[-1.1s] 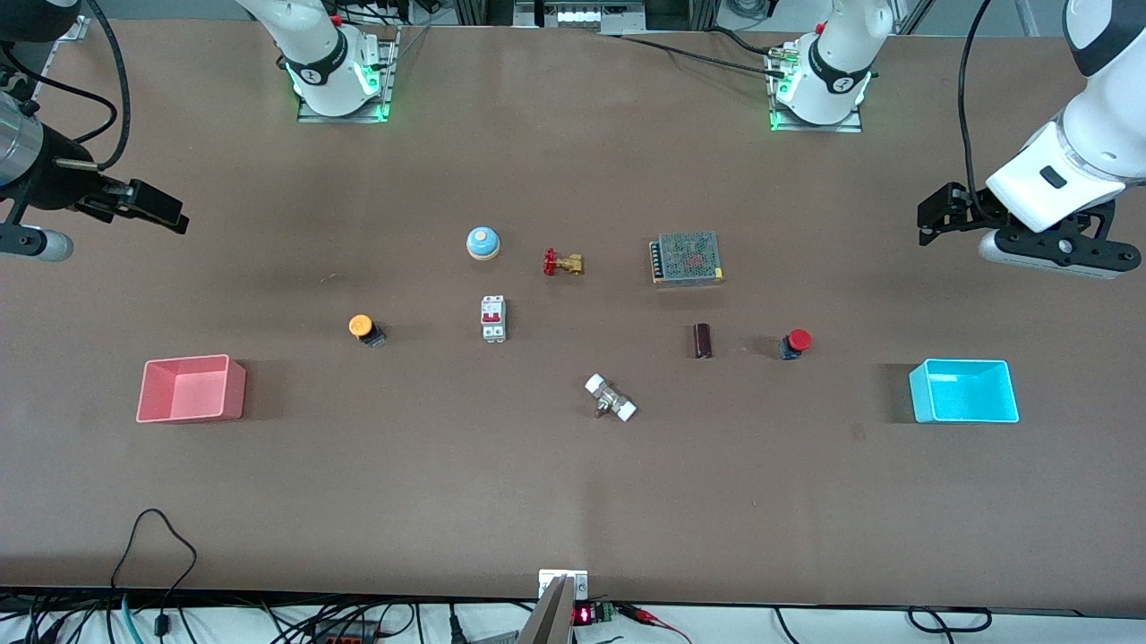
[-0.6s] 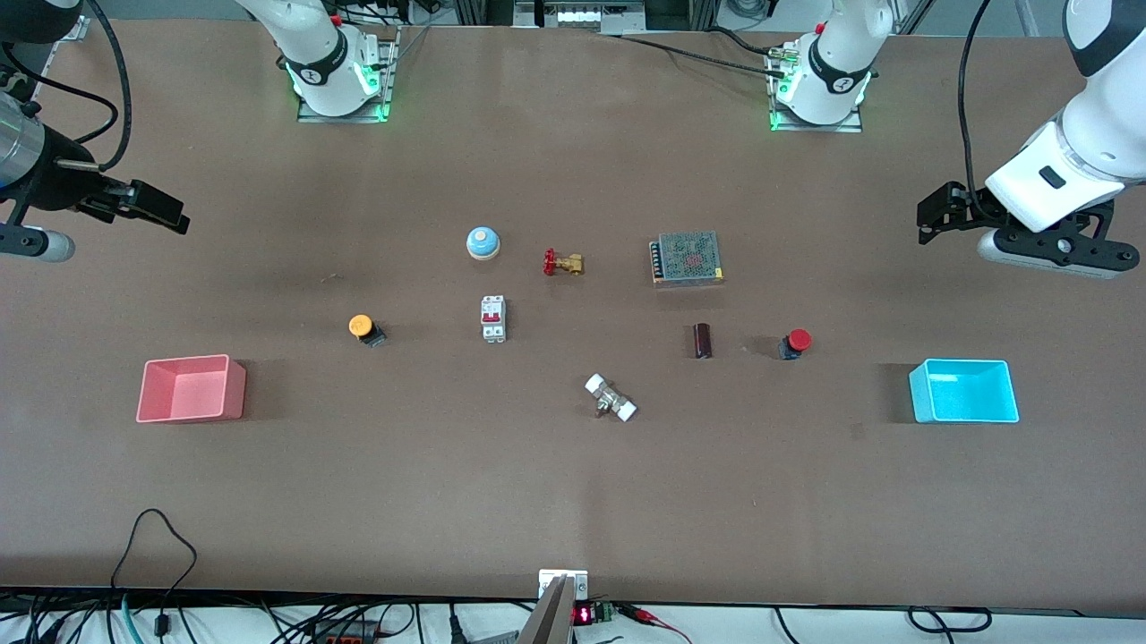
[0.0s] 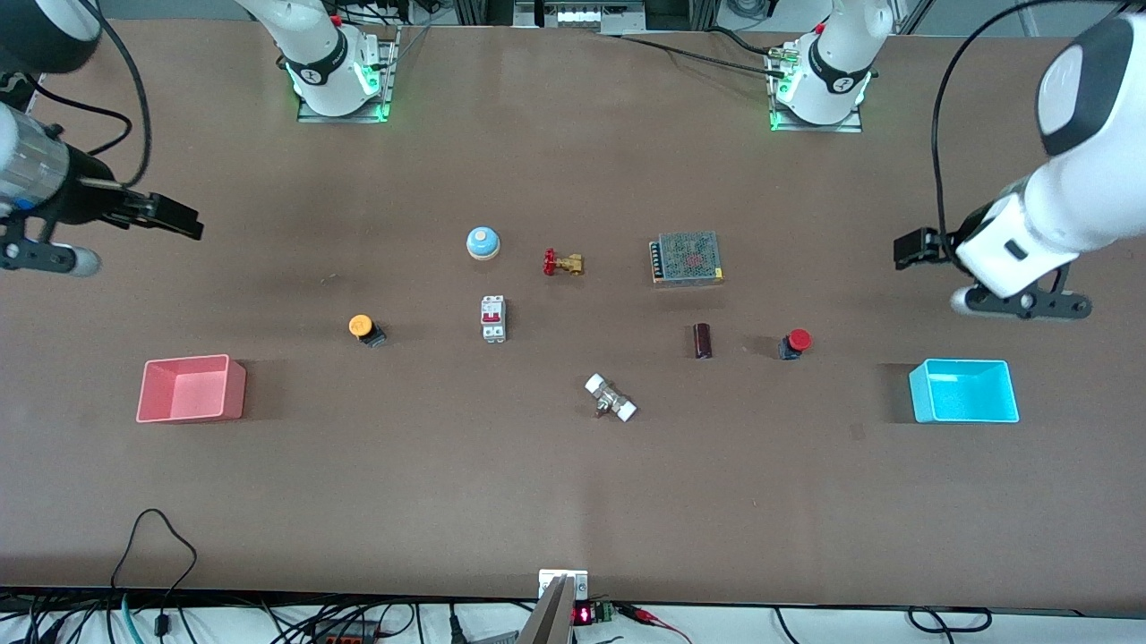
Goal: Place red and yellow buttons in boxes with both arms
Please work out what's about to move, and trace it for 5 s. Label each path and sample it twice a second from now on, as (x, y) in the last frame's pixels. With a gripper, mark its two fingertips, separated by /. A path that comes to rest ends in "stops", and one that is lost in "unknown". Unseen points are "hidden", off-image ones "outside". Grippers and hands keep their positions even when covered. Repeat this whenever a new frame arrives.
yellow push button: (365, 329) (365, 329) (365, 329) (365, 329) (365, 329) (365, 329) (365, 329) (338, 333) (306, 337) (245, 344) (183, 351)
red push button: (795, 343) (795, 343) (795, 343) hidden hidden hidden (863, 363) (910, 374) (964, 386) (971, 390) (962, 389)
robot's left gripper: (901, 261)/(967, 266) (830, 336)/(887, 341) (788, 355)/(835, 359) (770, 356)/(811, 360) (778, 356)/(796, 357) (780, 357)/(798, 358) (826, 373)/(846, 373) (936, 411)/(958, 409) (952, 404)/(972, 402) (953, 403)/(973, 402) (941, 402)/(961, 401)
robot's right gripper: (129, 222)/(194, 232) (220, 270)/(279, 273) (283, 310)/(336, 302) (313, 330)/(363, 318) (329, 342)/(376, 329) (335, 344)/(380, 331) (343, 342)/(374, 332) (352, 340)/(369, 335) (319, 349)/(338, 345) (216, 350)/(235, 349) (169, 358)/(188, 358)

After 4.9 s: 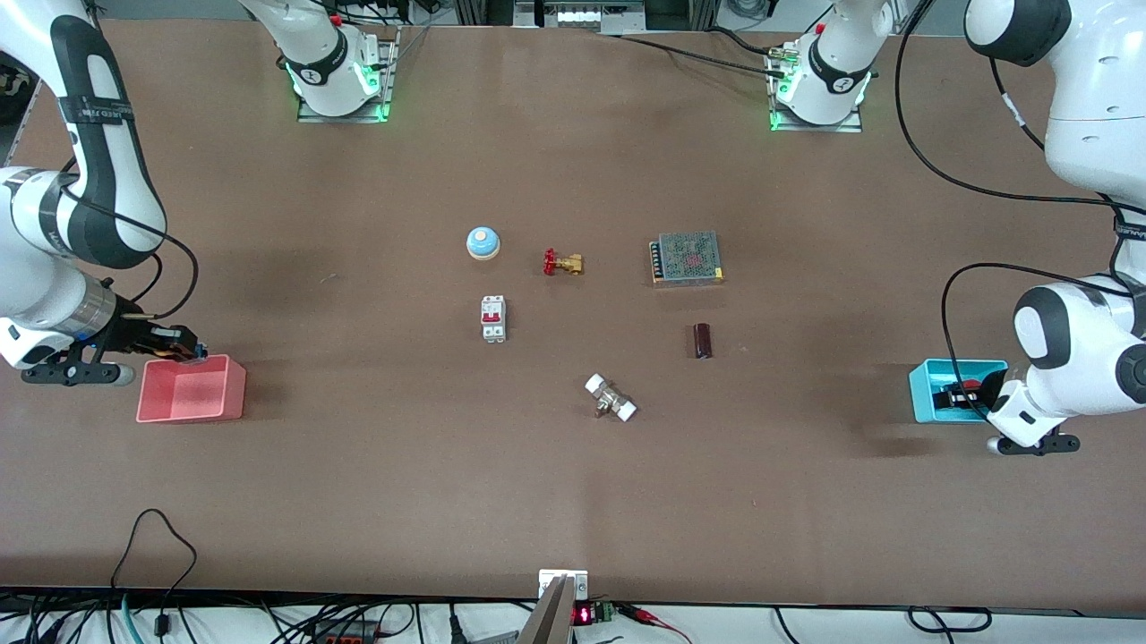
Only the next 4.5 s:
yellow push button: (183, 351) hidden hidden (188, 383) stops
robot's left gripper: (943, 403)/(962, 402) (936, 402)/(967, 400) (953, 413)/(1003, 410) (957, 376)/(1016, 373) (899, 309)/(968, 310) (902, 284)/(970, 295) (922, 258)/(996, 265) (922, 240)/(995, 246) stops
robot's right gripper: (170, 355)/(190, 355) (163, 367)/(182, 367) (169, 376)/(188, 376) (172, 382)/(190, 383) (172, 386)/(191, 387) (164, 386)/(197, 387) (148, 385)/(198, 386) (116, 345)/(173, 344) (86, 272)/(152, 267) (79, 220)/(150, 214)

